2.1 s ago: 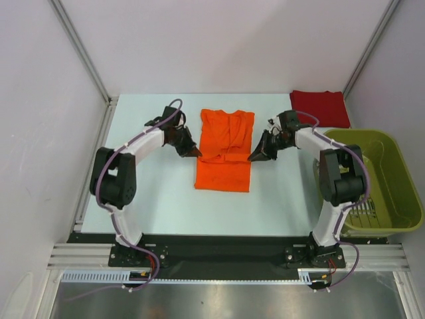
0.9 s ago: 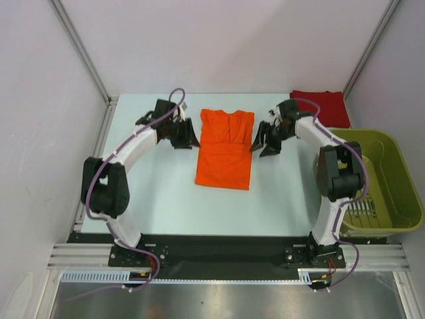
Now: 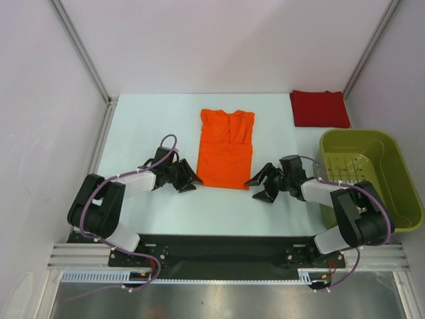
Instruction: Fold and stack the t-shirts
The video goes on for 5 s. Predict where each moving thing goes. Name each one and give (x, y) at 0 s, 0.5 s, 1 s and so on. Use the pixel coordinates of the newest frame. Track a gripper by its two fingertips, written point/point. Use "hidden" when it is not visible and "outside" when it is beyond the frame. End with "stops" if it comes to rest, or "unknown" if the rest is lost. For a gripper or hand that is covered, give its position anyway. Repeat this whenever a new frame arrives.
robot's left gripper: (196, 187)/(202, 182) (200, 183)/(200, 183) (198, 192)/(199, 191) (186, 174)/(202, 167) (196, 150)/(204, 149) (199, 151)/(205, 151) (203, 152)/(206, 152) (204, 151)/(204, 151) (201, 151)/(201, 151) (180, 137)/(199, 135) (182, 183)/(196, 178)
robot's right gripper: (246, 184)/(253, 195) (244, 183)/(248, 190) (249, 191)/(250, 192) (249, 164)/(258, 170) (248, 157)/(254, 159) (250, 155)/(253, 156) (250, 155)/(252, 156) (249, 152)/(252, 153) (250, 153)/(250, 153) (250, 147)/(266, 151) (244, 184)/(260, 195)

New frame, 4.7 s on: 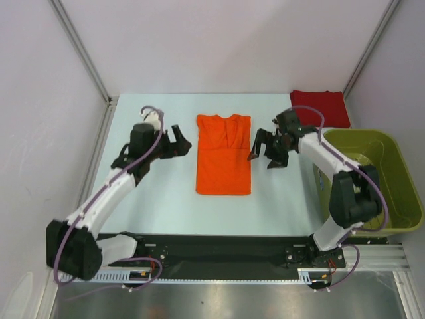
orange t-shirt: (224, 156) (224, 156) (224, 156) (224, 156) (224, 156) (221, 170) (222, 166) (220, 155) (222, 151) stops
robot's left gripper: (171, 147)/(190, 145) (188, 195)/(198, 185) (195, 199)/(198, 190) (197, 195)/(200, 187) (198, 191)/(198, 191) (193, 207)/(193, 207) (192, 194)/(192, 194) (195, 142)/(195, 142) (205, 130)/(205, 130) (204, 124)/(204, 124) (205, 124)/(206, 122)
robot's right gripper: (248, 160)/(267, 168) (246, 190)/(256, 201) (246, 186)/(251, 193) (245, 189)/(250, 196) (248, 192)/(248, 192) (245, 207)/(245, 207) (248, 200)/(248, 200) (243, 152)/(243, 152) (248, 140)/(248, 140) (248, 138)/(248, 138) (249, 133)/(251, 135)

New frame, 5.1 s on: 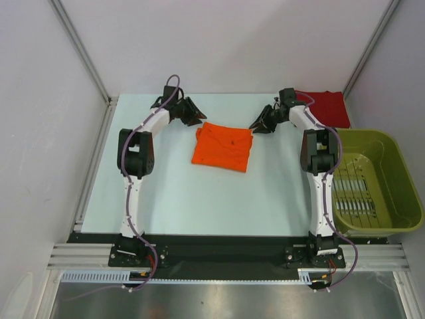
robot's left gripper: (202, 121)/(206, 117) (200, 123)/(205, 119) (217, 135)/(219, 131) (207, 129)/(209, 124) (210, 131)/(215, 129) (211, 160)/(215, 156) (193, 155)/(208, 151) (175, 159)/(192, 156) (220, 179)/(227, 170) (235, 171)/(238, 160) (233, 176)/(237, 166)
robot's right gripper: (251, 128)/(254, 132) (253, 125)/(256, 129) (232, 133)/(232, 134) (247, 125)/(248, 126) (244, 123)/(245, 125) (229, 165)/(230, 166) (249, 170)/(251, 171) (246, 166)/(263, 172) (261, 145)/(280, 152) (267, 142)/(285, 149) (263, 138)/(281, 146)

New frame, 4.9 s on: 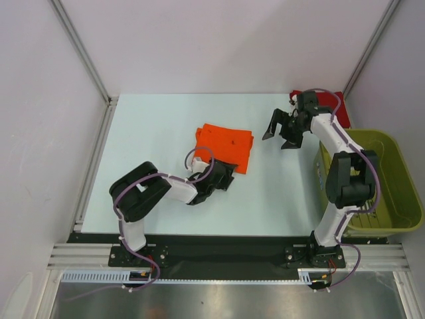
orange t-shirt: (223, 148) (223, 148) (224, 146) (224, 144) (226, 143) (228, 142) (243, 143) (267, 134) (295, 119) (302, 112) (310, 106)
robot's left gripper: (233, 177)/(237, 165) (236, 172)/(237, 166) (235, 165)/(235, 165) (235, 158)/(235, 158) (234, 157)/(234, 157) (238, 162)/(240, 155) (218, 161)/(223, 157) (195, 163)/(201, 162) (193, 174)/(198, 173) (192, 177)/(197, 177) (192, 179)/(197, 178)
robot's right gripper: (264, 139)/(282, 148) (260, 137)/(276, 147) (250, 141)/(263, 152) (242, 142)/(252, 154) (240, 143)/(245, 150) (244, 134)/(244, 134) (259, 142)/(259, 142) (290, 113)/(290, 113) (307, 99)/(307, 99) (311, 82)/(311, 82) (315, 81)/(315, 81)

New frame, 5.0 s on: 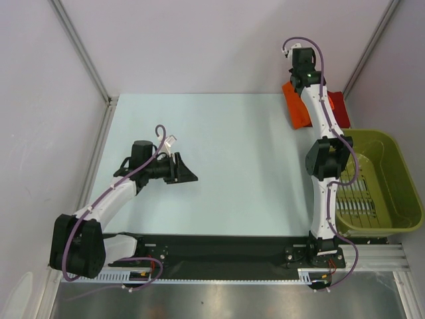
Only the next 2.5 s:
orange t-shirt: (310, 105) (313, 106) (317, 107) (319, 106) stops
robot's right gripper: (315, 81)/(315, 81) (321, 86)/(321, 86) (330, 88)/(330, 88) (335, 89)/(335, 89) (330, 88)/(349, 83) (258, 89)/(280, 84)

